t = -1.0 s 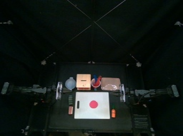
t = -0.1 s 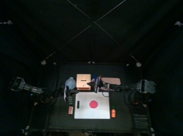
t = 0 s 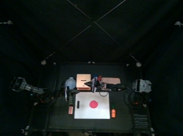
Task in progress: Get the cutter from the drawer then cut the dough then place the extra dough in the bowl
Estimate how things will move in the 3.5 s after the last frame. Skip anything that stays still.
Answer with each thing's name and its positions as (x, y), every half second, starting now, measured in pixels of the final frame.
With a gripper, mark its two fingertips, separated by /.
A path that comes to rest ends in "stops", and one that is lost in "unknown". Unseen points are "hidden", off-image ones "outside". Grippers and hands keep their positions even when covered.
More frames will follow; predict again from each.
robot's left gripper: (77, 93)/(77, 93) (80, 93)/(80, 93) (82, 92)/(82, 92) (83, 92)/(84, 92) (81, 91)/(84, 91) (81, 88)/(84, 87) (82, 88)/(86, 87) (83, 88)/(85, 88)
robot's right gripper: (87, 85)/(87, 85) (80, 83)/(80, 83) (81, 83)/(81, 83) stops

